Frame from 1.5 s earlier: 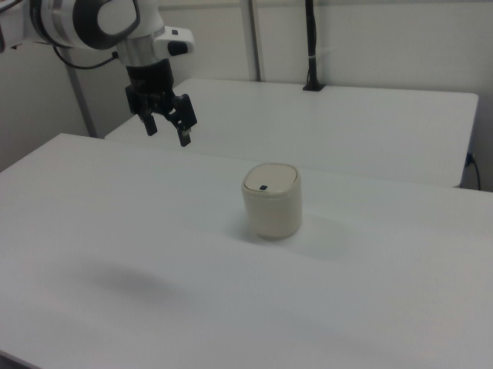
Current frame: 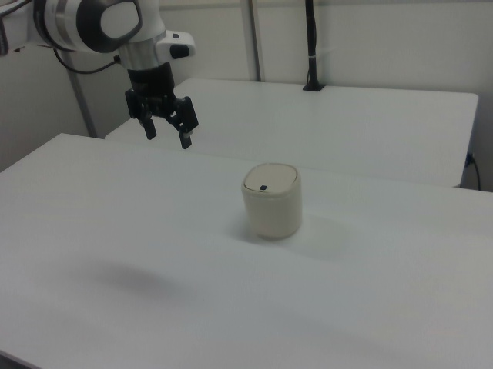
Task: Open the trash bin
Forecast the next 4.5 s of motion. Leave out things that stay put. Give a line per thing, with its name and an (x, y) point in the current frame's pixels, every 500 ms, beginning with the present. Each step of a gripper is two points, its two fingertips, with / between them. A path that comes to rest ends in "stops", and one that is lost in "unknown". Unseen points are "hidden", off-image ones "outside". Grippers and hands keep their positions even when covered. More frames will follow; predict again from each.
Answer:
cream trash bin lid: (270, 178) (270, 178) (270, 178) (270, 178) (270, 178) (272, 169) (273, 158) (274, 150) stops
gripper: (187, 147)/(155, 139) (199, 143)/(178, 138) (222, 139)/(222, 139) (262, 153)/(261, 153) (270, 179)/(270, 178) (271, 187)/(270, 187) (270, 168)/(269, 168) (243, 144)/(243, 144) (190, 144)/(190, 143) (182, 152)/(162, 144)

